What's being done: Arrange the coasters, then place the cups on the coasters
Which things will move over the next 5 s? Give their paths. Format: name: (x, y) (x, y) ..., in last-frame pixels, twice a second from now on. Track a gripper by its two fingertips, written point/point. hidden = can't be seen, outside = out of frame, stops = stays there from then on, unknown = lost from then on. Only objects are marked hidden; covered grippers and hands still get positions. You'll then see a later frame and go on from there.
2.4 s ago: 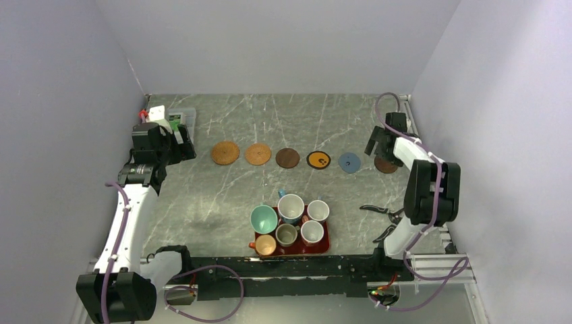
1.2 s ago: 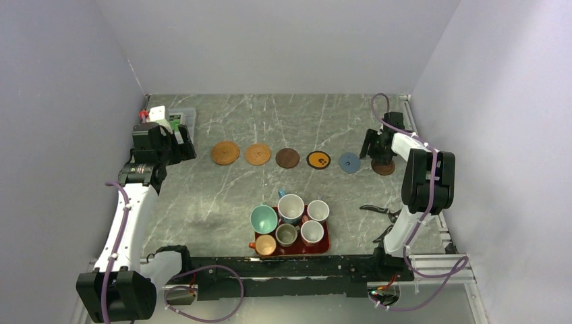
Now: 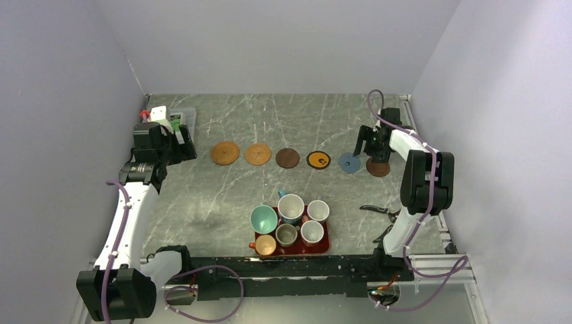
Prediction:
large blue mug: (290, 209) (290, 209) (290, 209) (290, 209) (291, 208) (291, 204) (285, 186) (269, 163) (265, 157) (265, 156) (260, 163)
robot's left gripper: (169, 152)/(194, 147) (178, 148)/(203, 146) (181, 148)/(205, 146) (181, 149)/(205, 146) (180, 149)/(204, 146) (179, 149)/(203, 146) (183, 150)/(206, 145) (228, 150)/(248, 144) (241, 157)/(257, 154) (251, 155)/(254, 154) (249, 159)/(252, 158)
robot's right gripper: (354, 155)/(372, 160) (331, 150)/(352, 150) (299, 187)/(314, 178) (293, 203)/(303, 194) (295, 202)/(298, 199) (300, 199)/(300, 198) (294, 177)/(295, 176) (280, 157)/(281, 157) (276, 151)/(277, 151) (275, 151)/(276, 151) (272, 156)/(273, 156)

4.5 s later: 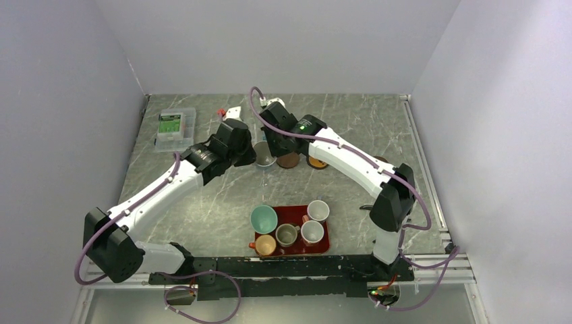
large blue mug: (265, 156) (260, 163) (258, 169) (255, 175) (253, 180) (248, 182) (233, 169) (212, 151) (202, 139) (203, 138) (210, 138)
robot's left gripper: (251, 155)/(254, 154) (248, 160)/(251, 159) (243, 177)/(246, 177) (242, 180)/(248, 180) (242, 181)/(242, 181) (236, 182)/(237, 182) (222, 172)/(223, 172) (197, 149)/(197, 149) (191, 140)/(192, 140) (191, 138)/(191, 138) (202, 136)/(202, 136)
robot's right gripper: (275, 151)/(276, 151) (272, 157)/(273, 157) (266, 174)/(267, 173) (266, 175)/(267, 175) (262, 176)/(267, 174) (264, 169)/(279, 165) (275, 146)/(292, 142) (317, 129)/(334, 129) (333, 132)/(349, 132) stops

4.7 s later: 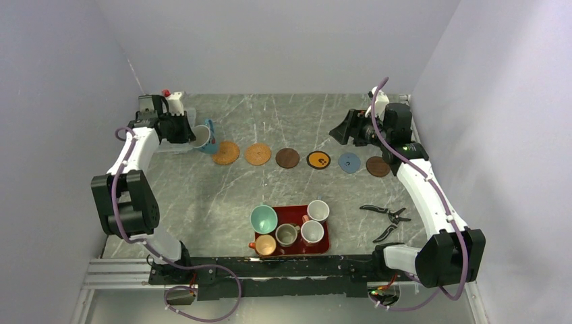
large blue mug: (205, 138) (215, 139) (220, 141) stops
robot's left gripper: (195, 138)/(195, 138) (207, 135)/(207, 135) (212, 139)/(212, 139) (212, 140)/(212, 140) (211, 140)/(211, 140) (209, 140)/(209, 140) (209, 140)/(211, 139) (203, 134)/(218, 134) (187, 123)/(208, 123) (184, 132)/(206, 131) (184, 132)/(206, 131)
robot's right gripper: (331, 132)/(347, 131) (329, 136)/(345, 135) (330, 139)/(346, 137) (330, 140)/(346, 138) (331, 140)/(347, 138) (331, 142)/(347, 140) (330, 143)/(347, 141) (330, 145)/(347, 143) (310, 172)/(328, 167) (316, 199)/(333, 194) (320, 208)/(328, 206)

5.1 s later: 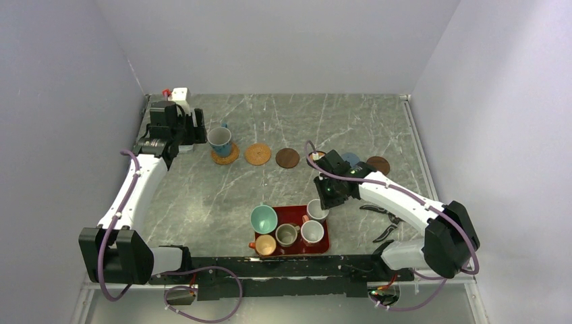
grey-blue mug with white interior: (317, 210) (316, 199) (303, 179) (278, 155) (266, 156) (258, 146) stops
robot's right gripper: (323, 207)/(326, 206) (325, 195)/(326, 195) (309, 173)/(311, 173) (280, 148)/(281, 147) (268, 150)/(268, 148) (257, 137)/(258, 136) (263, 138)/(264, 137) stops

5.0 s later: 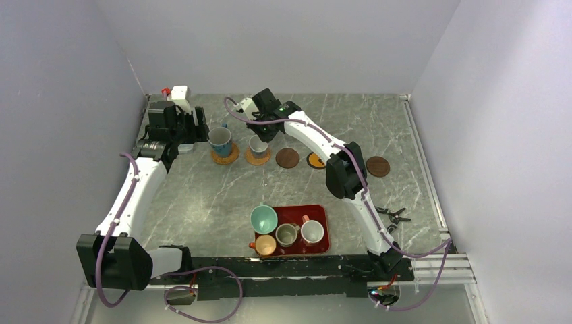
robot's right gripper: (262, 141)/(264, 139) (259, 141)/(264, 135) (256, 140)/(266, 128) (280, 140)/(291, 125) (313, 204)/(327, 198) (317, 221)/(327, 216) (315, 227)/(322, 223) (315, 228)/(320, 226) (316, 227)/(320, 225) (316, 229)/(320, 227) (320, 226)/(322, 225)

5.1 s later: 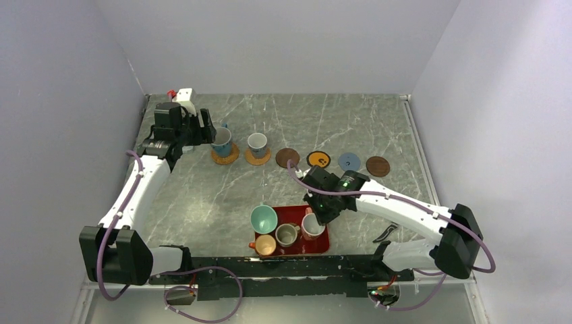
pink mug with white interior: (312, 226) (310, 215) (300, 182) (293, 155) (292, 148) stops
robot's right gripper: (320, 222)/(322, 221) (317, 210)/(318, 209) (307, 177)/(308, 176) (301, 151)/(303, 150) (298, 144)/(300, 143) (295, 145)/(297, 144) stops

